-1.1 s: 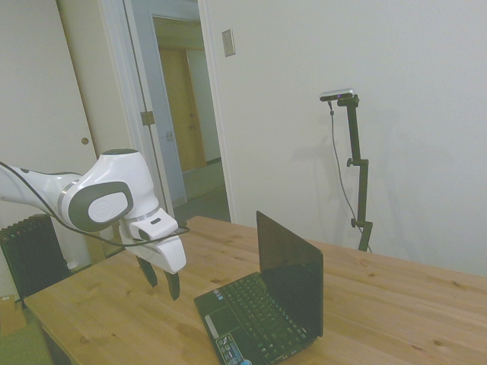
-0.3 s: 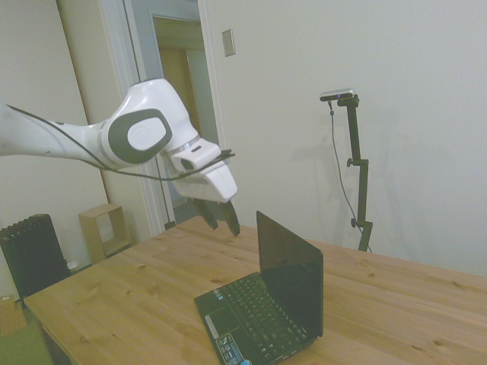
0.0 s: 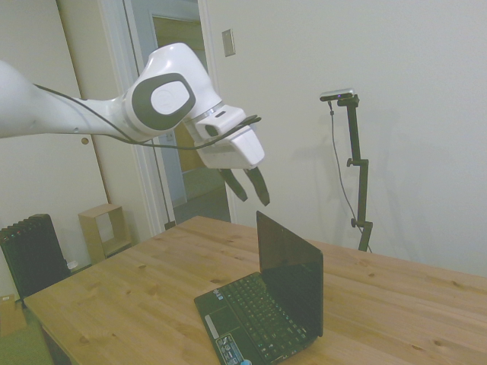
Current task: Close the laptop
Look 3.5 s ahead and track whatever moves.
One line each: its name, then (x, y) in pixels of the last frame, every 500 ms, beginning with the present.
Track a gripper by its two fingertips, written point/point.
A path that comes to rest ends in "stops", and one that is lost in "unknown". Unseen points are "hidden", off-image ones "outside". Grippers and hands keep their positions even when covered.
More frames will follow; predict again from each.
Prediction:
black laptop: (267, 300) (267, 300) (267, 300) (267, 300) (267, 300) (266, 301) (262, 306) (255, 317)
gripper: (269, 199)/(249, 196) (326, 213)/(304, 205) (321, 241)/(301, 227) (314, 249)/(295, 235) (310, 248)/(299, 240) (296, 240)/(294, 239) (267, 241)/(267, 241) (222, 268)/(222, 268)

